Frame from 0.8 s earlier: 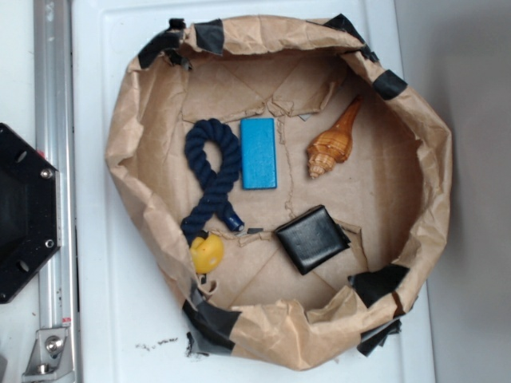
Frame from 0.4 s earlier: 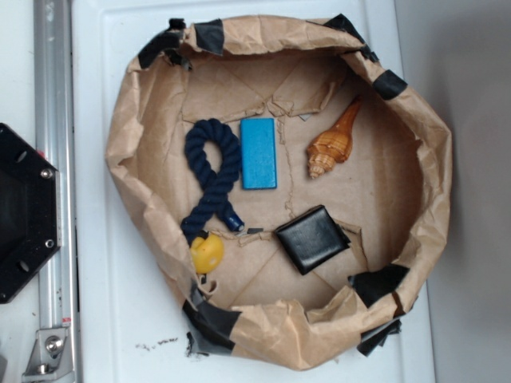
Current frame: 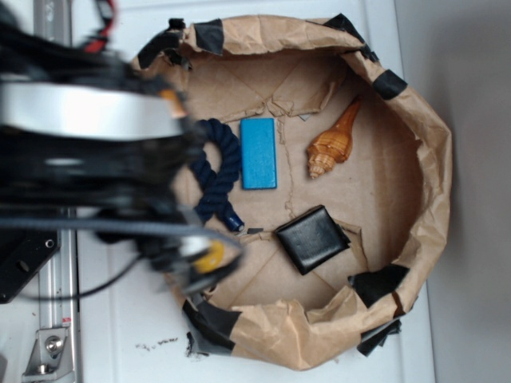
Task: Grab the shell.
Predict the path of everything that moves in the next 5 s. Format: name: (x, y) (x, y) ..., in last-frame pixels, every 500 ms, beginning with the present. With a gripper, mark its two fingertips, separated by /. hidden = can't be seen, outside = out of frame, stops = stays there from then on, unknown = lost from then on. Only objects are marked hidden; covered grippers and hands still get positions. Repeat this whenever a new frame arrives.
orange spiral shell: (333, 141) (333, 141) hidden hidden hidden hidden hidden hidden hidden (349, 150) (326, 162)
black leather wallet: (312, 239) (312, 239) (312, 238) (311, 237) (308, 239) (301, 241) stops
black robot gripper: (164, 100)/(172, 215) (270, 100)/(268, 199) (329, 102)/(322, 195) (359, 119)/(350, 207) (350, 124)/(336, 210) (328, 122)/(317, 206) (322, 112)/(313, 201) (342, 94)/(333, 186) (357, 87)/(355, 176) (375, 90)/(372, 172) (361, 94)/(358, 180)

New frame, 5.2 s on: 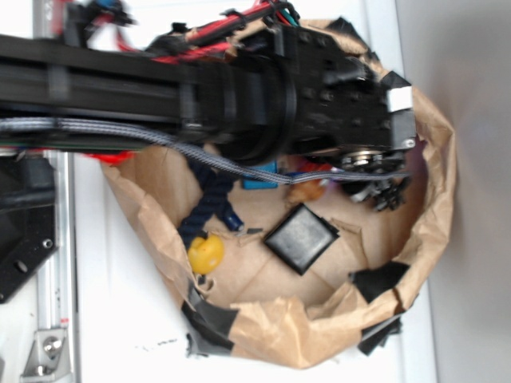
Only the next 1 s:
orange spiral shell: (315, 168) (286, 171) (269, 156)
black leather wallet: (301, 239) (288, 256) (279, 266)
blue rectangular block: (259, 153) (242, 157) (232, 160)
navy blue rope: (212, 180) (204, 180) (199, 180)
black robot gripper: (351, 96)/(350, 184) (334, 111)/(323, 198) (319, 108)/(305, 195)

